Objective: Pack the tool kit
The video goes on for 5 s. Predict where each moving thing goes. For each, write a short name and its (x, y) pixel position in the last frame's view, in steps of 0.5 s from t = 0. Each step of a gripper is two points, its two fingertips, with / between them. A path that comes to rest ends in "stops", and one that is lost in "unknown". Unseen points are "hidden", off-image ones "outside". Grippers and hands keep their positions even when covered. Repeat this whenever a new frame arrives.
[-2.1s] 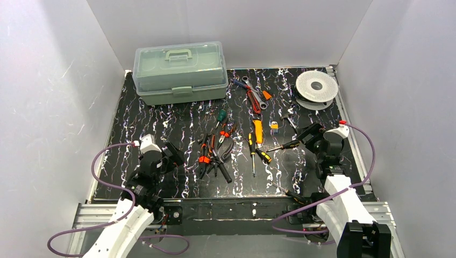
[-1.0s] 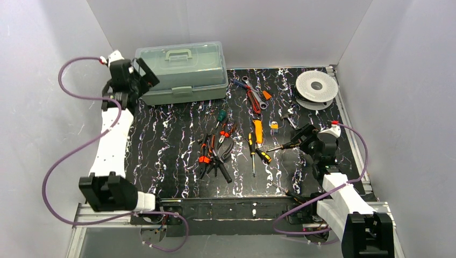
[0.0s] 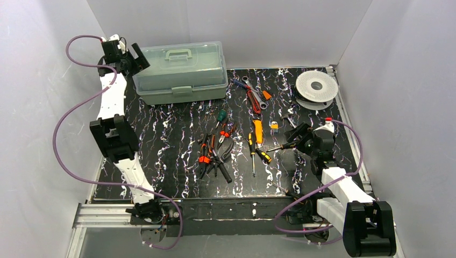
green toolbox with clear lid: (180, 73) (184, 74) (202, 83) (208, 87) (208, 87) (208, 87) (206, 88) (185, 99) (189, 120) (212, 117) (222, 117)
large orange and black pliers: (205, 156) (205, 156) (205, 156) (206, 157) (206, 157) (206, 157) (206, 157) (208, 157) (222, 160) (240, 161) (252, 161)
black and grey pliers: (221, 156) (221, 156) (221, 156) (222, 157) (222, 157) (222, 157) (222, 157) (225, 157) (239, 160) (257, 162) (267, 162)
small red-handled pliers: (226, 133) (226, 133) (226, 133) (227, 133) (227, 133) (227, 133) (227, 133) (228, 133) (235, 133) (253, 132) (259, 130)
orange utility knife: (258, 132) (258, 132) (258, 132) (258, 132) (258, 132) (258, 132) (258, 132) (258, 132) hidden (264, 132) (270, 131)
slim yellow and black screwdriver: (252, 151) (252, 151) (252, 151) (252, 151) (252, 151) (252, 151) (252, 151) (252, 151) (252, 152) (259, 152) (268, 155)
black-handled hammer: (222, 167) (222, 167) (222, 167) (223, 168) (223, 168) (223, 168) (223, 168) (226, 169) (240, 172) (256, 176) (269, 175)
robot's left gripper: (132, 72)/(148, 64) (136, 75)/(144, 68) (181, 107)/(191, 102) (166, 82)/(187, 77) (175, 76)/(194, 73) (179, 55)/(195, 52) (187, 71)/(198, 65) (158, 97)/(171, 88) (159, 119)/(174, 112) (181, 115)/(194, 110) (200, 118)/(214, 114)
robot's right gripper: (286, 132)/(299, 140) (286, 131)/(298, 140) (285, 131)/(298, 139) (284, 131)/(297, 139) (273, 132)/(286, 137) (244, 93)/(257, 97) (212, 81)/(226, 86) (183, 111)/(199, 111) (193, 127)/(208, 125) (209, 130)/(225, 127) (233, 124)/(248, 124)

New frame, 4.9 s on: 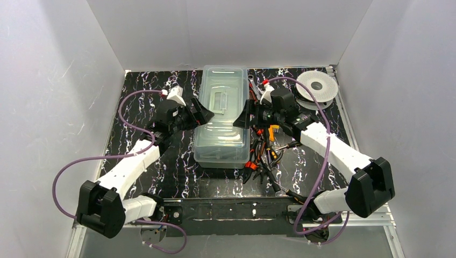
black and grey pliers: (267, 162) (267, 162) (267, 162) (267, 162) (268, 161) (268, 155) (265, 147) stops
small red-handled pliers: (259, 130) (259, 130) (259, 130) (260, 130) (261, 125) (261, 117) (259, 102) stops
orange utility knife: (270, 131) (270, 131) (269, 130) (269, 129) (270, 126) (275, 119) hidden (275, 98) (278, 98) stops
thick yellow and black screwdriver: (273, 154) (273, 154) hidden hidden hidden hidden (289, 149) (296, 150) stops
red utility knife: (254, 102) (254, 102) (254, 102) (254, 102) (254, 102) (253, 99) (252, 89) stops
silver wrench: (256, 93) (256, 93) (256, 93) (256, 93) (256, 93) (256, 91) (254, 82) stops
black-handled hammer: (269, 175) (269, 175) (269, 175) (269, 174) (269, 173) hidden (279, 146) stops
robot's left gripper: (199, 120)/(214, 115) (182, 118)/(200, 115) (174, 121)/(194, 122) (176, 126)/(195, 128) (175, 127)/(195, 129) (175, 127)/(195, 129) (175, 127)/(195, 128) (181, 122)/(200, 122) (197, 112)/(213, 109) stops
robot's right gripper: (234, 124)/(248, 124) (263, 124)/(282, 125) (268, 180)/(287, 177) (270, 186)/(281, 183) (273, 177)/(274, 177) (276, 154)/(277, 154) (262, 128)/(276, 128) (257, 114)/(273, 117) (251, 112)/(255, 121) (247, 110)/(246, 119) (246, 112)/(246, 118)

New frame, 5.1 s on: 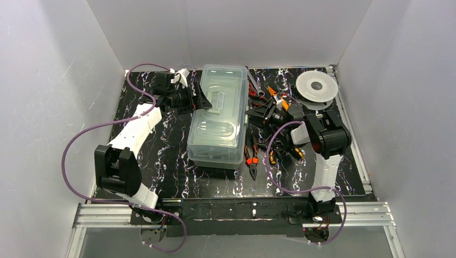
robot's left gripper: (199, 110)/(213, 107) (197, 109)/(211, 107) (195, 108)/(210, 108) (192, 106)/(208, 109) (168, 103)/(186, 100) (170, 106)/(187, 101) (168, 104)/(185, 99) (175, 94)/(192, 90) (199, 84)/(214, 82) (211, 97)/(212, 97) (208, 94)/(208, 94)
robot's right gripper: (246, 112)/(246, 118) (245, 110)/(250, 117) (245, 113)/(250, 119) (252, 106)/(262, 110) (220, 92)/(233, 97) (200, 98)/(213, 103) (196, 101)/(207, 105) (198, 104)/(205, 106) (201, 105)/(207, 107) (202, 106)/(208, 107) (231, 104)/(239, 104)

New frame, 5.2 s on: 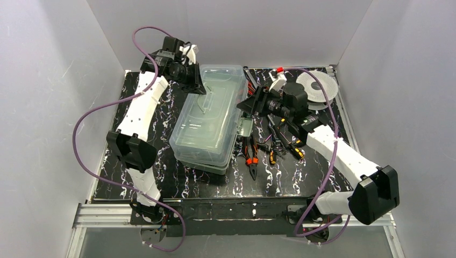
green toolbox with clear lid: (210, 119) (207, 116) (206, 116) (203, 114) (195, 111) (190, 117) (189, 120) stops
robot's left gripper: (205, 92)/(206, 92) (193, 88)/(193, 88) (192, 88)/(192, 88) (178, 86)/(178, 86) (154, 84)/(155, 84) (147, 91)/(148, 90) (125, 93)/(131, 83) (129, 90)/(142, 79) (151, 102)/(171, 98) (200, 131)/(220, 140) (197, 146)/(215, 150)

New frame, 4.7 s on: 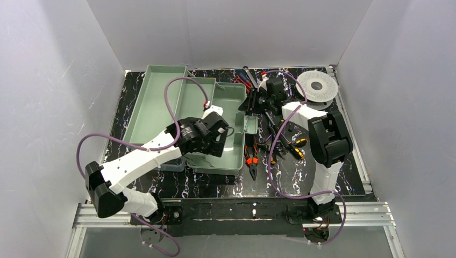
green toolbox with clear lid: (189, 120) (189, 120) (183, 116) (179, 113) stops
large orange and black pliers: (252, 157) (252, 157) (252, 157) (252, 157) (252, 157) (252, 157) (252, 157) (253, 150) (247, 132) (232, 123) (217, 116)
robot's left gripper: (199, 144)/(217, 150) (204, 142)/(211, 143) (202, 136)/(202, 136) (188, 131)/(202, 131) (175, 118)/(196, 121) (193, 129)/(208, 137) (195, 128)/(209, 138) (201, 127)/(214, 135) (211, 124)/(223, 132) (209, 125)/(224, 129) (174, 113)/(195, 119)
robot's right gripper: (239, 108)/(244, 109) (238, 109)/(246, 110) (242, 106)/(253, 107) (258, 120)/(272, 121) (256, 150)/(274, 148) (252, 147)/(266, 146) (252, 145)/(257, 144) (258, 137)/(259, 137) (253, 114)/(254, 114) (233, 109)/(234, 109) (220, 103)/(220, 103)

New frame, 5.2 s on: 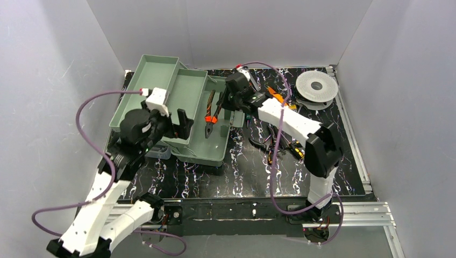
large orange and black pliers: (212, 114) (214, 127) stops
black and grey pliers: (264, 146) (264, 146) (264, 146) (264, 146) (264, 146) (265, 145) (266, 138) (261, 138) (256, 141) (250, 145) (242, 144)
slim yellow and black screwdriver: (271, 153) (271, 153) (271, 153) (271, 153) (271, 153) (271, 153) (264, 148) (262, 147) (263, 148) stops
black-handled hammer: (281, 138) (281, 138) hidden hidden (281, 138) (281, 138) (288, 145) hidden hidden hidden hidden
robot's left gripper: (172, 113)/(194, 120) (171, 118)/(193, 124) (172, 118)/(193, 124) (174, 118)/(196, 125) (176, 119)/(197, 126) (178, 119)/(198, 127) (193, 122)/(210, 132) (221, 123)/(235, 130) (227, 124)/(241, 129) (238, 129)/(241, 129) (234, 123)/(234, 124)
robot's right gripper: (219, 104)/(220, 104) (209, 106)/(219, 108) (229, 116)/(240, 114) (246, 149)/(258, 144) (251, 148)/(264, 142) (255, 148)/(265, 144) (258, 130)/(261, 129) (254, 132)/(256, 130) (244, 137)/(246, 135) (239, 140)/(241, 138) (240, 140)/(248, 134)

